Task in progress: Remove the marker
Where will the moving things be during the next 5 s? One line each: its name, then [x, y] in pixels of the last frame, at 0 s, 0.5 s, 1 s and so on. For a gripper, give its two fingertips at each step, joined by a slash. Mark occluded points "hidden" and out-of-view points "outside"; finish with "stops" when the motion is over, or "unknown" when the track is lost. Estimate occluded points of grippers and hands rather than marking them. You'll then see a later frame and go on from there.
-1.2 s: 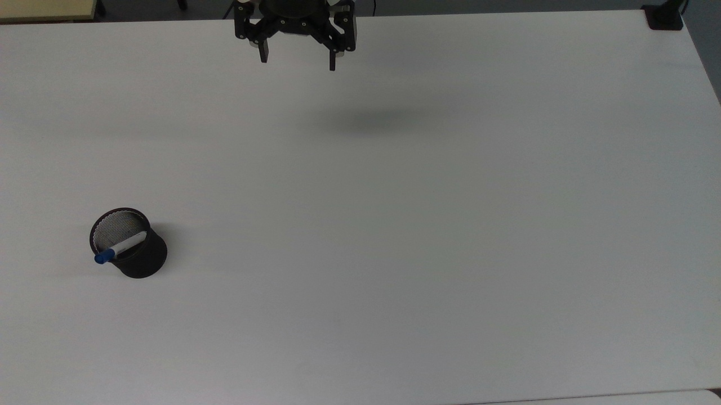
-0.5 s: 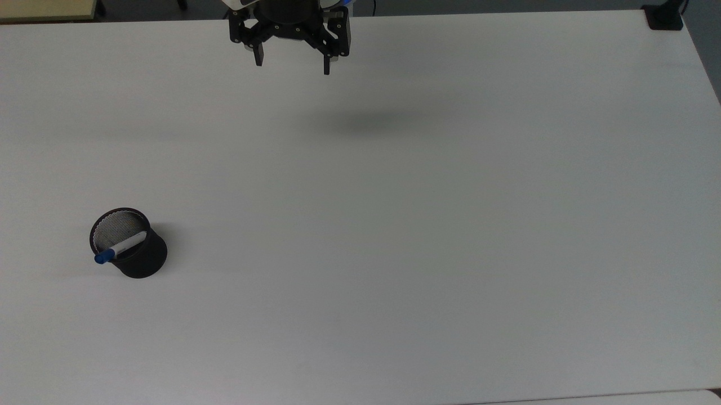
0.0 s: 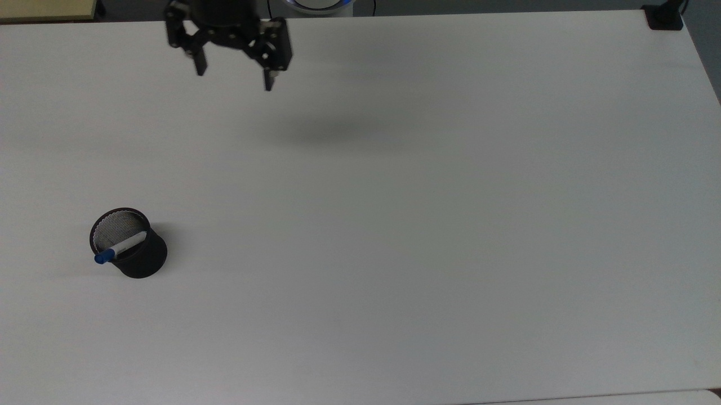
white marker with blue cap: [122, 247] [122, 247] [122, 247] [122, 247] [122, 247] [121, 249] [117, 250] [106, 231] [129, 211] [207, 227] [251, 249]
gripper: [207, 71]/[269, 85] [120, 138]/[175, 159] [96, 188]/[145, 208] [89, 227]/[128, 244] [84, 243]/[120, 258] [93, 259]/[109, 265] [93, 263]/[103, 267] [50, 245]/[62, 250] [107, 230]/[120, 232] [202, 250]/[213, 250] [242, 258]/[266, 257]

